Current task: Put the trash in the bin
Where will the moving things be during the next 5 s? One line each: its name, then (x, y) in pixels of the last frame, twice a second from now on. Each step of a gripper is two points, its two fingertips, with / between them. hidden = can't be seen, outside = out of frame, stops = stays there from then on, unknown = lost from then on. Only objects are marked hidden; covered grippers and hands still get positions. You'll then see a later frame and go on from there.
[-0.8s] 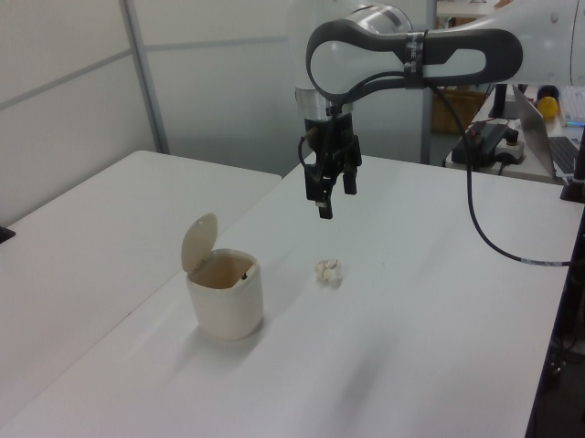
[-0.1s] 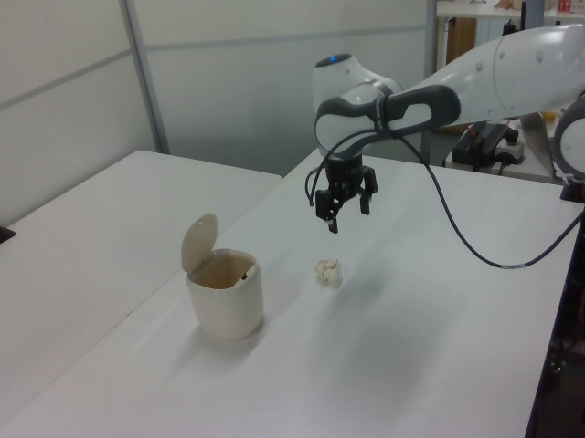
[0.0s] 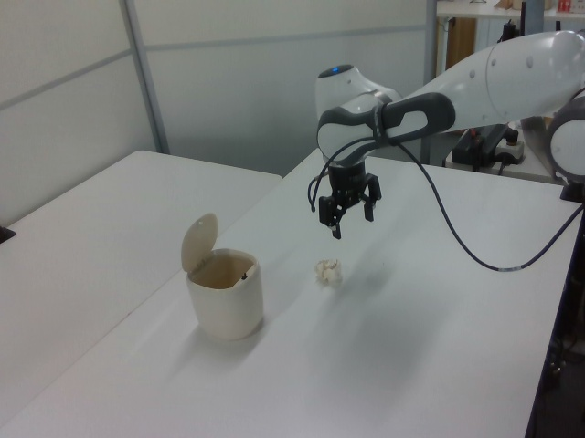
crumpled white paper ball: (328, 271) (328, 271) (328, 271) (328, 271) (327, 270) (323, 261) (289, 242) (243, 241) hidden hidden hidden
gripper: (370, 221)/(340, 237) (365, 251)/(331, 261) (359, 253)/(324, 261) (344, 261)/(307, 267) (340, 266)/(309, 271) (336, 272)/(323, 275) (291, 234)/(282, 236) (232, 241)/(223, 246) (229, 249)/(216, 259) (250, 245)/(221, 269) (303, 235)/(273, 261)

